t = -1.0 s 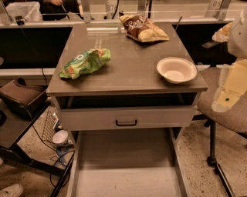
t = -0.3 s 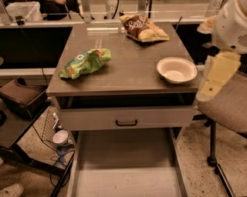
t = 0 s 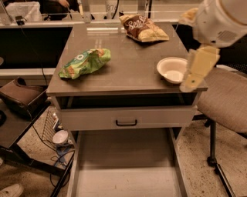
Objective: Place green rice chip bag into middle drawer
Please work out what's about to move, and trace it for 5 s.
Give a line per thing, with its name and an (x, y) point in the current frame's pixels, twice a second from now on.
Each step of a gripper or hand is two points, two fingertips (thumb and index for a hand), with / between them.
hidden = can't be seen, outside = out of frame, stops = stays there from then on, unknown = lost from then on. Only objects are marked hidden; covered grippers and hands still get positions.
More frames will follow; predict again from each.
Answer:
green rice chip bag: (85, 63) (85, 63) (85, 63) (85, 63) (85, 63) (85, 63) (85, 63) (85, 64) (87, 64) (87, 65) (100, 92)
robot gripper: (186, 90)/(179, 20) (174, 85)/(161, 9) (156, 80)/(138, 10) (136, 74)/(112, 16) (116, 73)/(87, 26) (101, 76)/(76, 38) (91, 73)/(77, 52) (88, 70)/(79, 55) (89, 67)/(83, 56) (89, 70)/(83, 56) (102, 97)/(96, 81)
human hand: (69, 5)/(67, 7) (76, 4)/(74, 7) (78, 4)/(75, 7) (76, 5)/(73, 8) (73, 5)/(70, 8) (72, 4)/(69, 6) (71, 3)/(69, 5) (74, 5)/(73, 8) (78, 7)/(77, 10) (78, 5)/(77, 8) outside

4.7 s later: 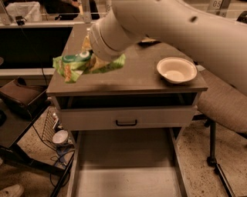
green rice chip bag: (87, 65) (106, 106) (116, 126) (120, 135) (120, 141) (120, 148) (125, 160) (124, 163) (124, 166) (118, 173) (113, 177)
robot gripper: (88, 71)/(83, 56) (110, 110)/(103, 93) (118, 130)/(113, 114) (121, 140)/(118, 126) (123, 147)/(119, 132) (125, 154)/(121, 139) (130, 167)/(127, 153) (128, 168)/(125, 150) (126, 169)/(124, 148) (127, 175)/(125, 142) (132, 184)/(128, 135)
human hand: (78, 4)/(78, 7) outside outside (80, 9)/(80, 12) (77, 6)/(75, 8) (72, 3)/(69, 5) (69, 4)/(66, 8) (70, 4)/(67, 7) (71, 4)/(69, 7) (72, 3)/(70, 6) (73, 2)/(70, 5)

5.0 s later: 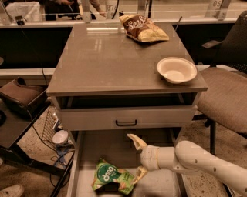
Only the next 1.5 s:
robot gripper: (132, 184)/(128, 135) (134, 173)/(134, 125) (141, 158)/(152, 110) (149, 146)/(167, 98)
human hand: (73, 2)/(70, 5) (69, 5)/(66, 8) (68, 7)/(65, 11) (68, 8)/(66, 12)

